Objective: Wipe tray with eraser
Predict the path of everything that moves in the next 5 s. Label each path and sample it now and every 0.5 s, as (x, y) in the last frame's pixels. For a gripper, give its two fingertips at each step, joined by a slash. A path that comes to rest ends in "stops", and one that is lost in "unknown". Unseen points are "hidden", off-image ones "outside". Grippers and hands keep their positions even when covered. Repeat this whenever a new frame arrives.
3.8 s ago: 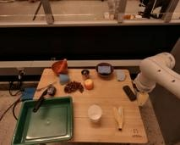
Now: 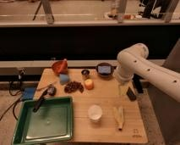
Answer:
robot's right gripper: (121, 96)/(113, 77) (122, 96)/(116, 78) (135, 97)/(133, 80) (137, 98)/(137, 82) (136, 98)/(139, 83) (134, 100)/(137, 85) (132, 98)/(135, 83) (130, 98)/(132, 84) (128, 98)/(131, 83) (125, 97)/(128, 83) (125, 96)/(129, 82)

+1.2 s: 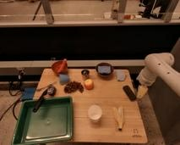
black eraser: (129, 93) (129, 93) (129, 92) (129, 92) (129, 92) (129, 91) (129, 91) (129, 91) stops
robot's right gripper: (138, 97)/(137, 81) (137, 98)/(138, 82) (136, 99)/(139, 84) (133, 99)/(136, 85) (132, 98)/(134, 83) (129, 98)/(132, 83) (127, 98)/(129, 83) (125, 97)/(128, 83) (128, 97)/(132, 84) (130, 99)/(135, 87) (129, 95)/(132, 88)

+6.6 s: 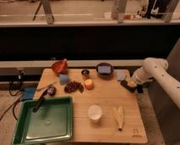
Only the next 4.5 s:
robot's right gripper: (127, 88)/(129, 82) (128, 90)/(131, 77) (128, 94)/(131, 80) (127, 95)/(130, 82) (126, 92)/(128, 81) (124, 88)/(125, 83) (124, 85)/(124, 83) (124, 90)/(126, 80) (125, 92)/(127, 78) (125, 91)/(127, 78)

